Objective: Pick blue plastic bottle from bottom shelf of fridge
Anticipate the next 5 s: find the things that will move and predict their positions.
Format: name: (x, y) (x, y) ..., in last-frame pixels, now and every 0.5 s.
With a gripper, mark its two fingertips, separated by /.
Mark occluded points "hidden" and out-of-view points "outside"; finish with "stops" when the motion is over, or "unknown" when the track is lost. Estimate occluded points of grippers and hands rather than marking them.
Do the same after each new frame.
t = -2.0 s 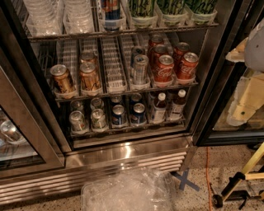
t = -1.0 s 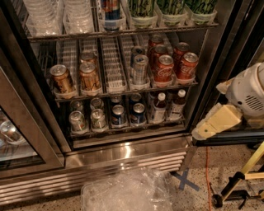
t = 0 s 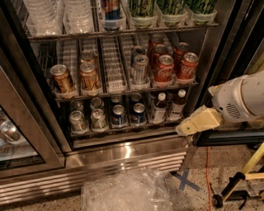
robot gripper with yellow fingers: (177, 130)/(208, 89) (157, 130)/(190, 96) (133, 135)/(169, 110) (126, 146)/(161, 125) (130, 145)/(168, 127) (134, 129)/(171, 117) (135, 124)/(171, 113) (133, 121)/(170, 113) (134, 122)/(170, 117) (135, 124)/(170, 123) (124, 132)/(160, 126)

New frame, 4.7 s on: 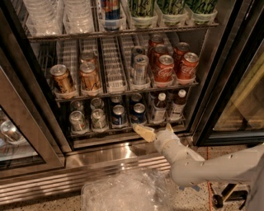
robot gripper with yellow fingers: (133, 126)/(168, 124) (123, 134)/(160, 128) (121, 140)/(159, 135) (136, 135)/(177, 136) (148, 131)/(191, 135) (153, 126)/(196, 127) (148, 124)/(191, 118) (148, 127)/(187, 120) (149, 125)/(182, 120) (149, 124)/(179, 120) (148, 122)/(175, 118)

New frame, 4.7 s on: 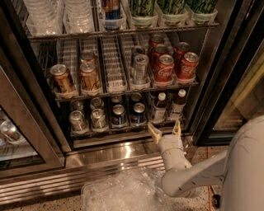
robot gripper with yellow fingers: (149, 123)/(178, 120) (148, 121)/(174, 118) (146, 119)/(171, 116) (146, 115)/(168, 112) (146, 111)/(167, 109) (146, 109)/(167, 107) (147, 108)/(167, 106) (148, 107)/(166, 105) stops

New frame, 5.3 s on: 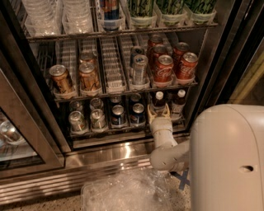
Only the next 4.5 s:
plastic bottle with white cap: (157, 107) (158, 108) (158, 108) (158, 108) (158, 108) (157, 108) (157, 108) (156, 109) (154, 116) (152, 120)
robot gripper with yellow fingers: (148, 105)/(167, 104) (149, 105)/(167, 105) (149, 105)/(167, 105) (149, 105)/(167, 105) (148, 105)/(167, 104) (149, 105)/(167, 104) (148, 105)/(167, 104) (146, 108)/(165, 107) (142, 116)/(163, 116) (139, 122)/(162, 121)

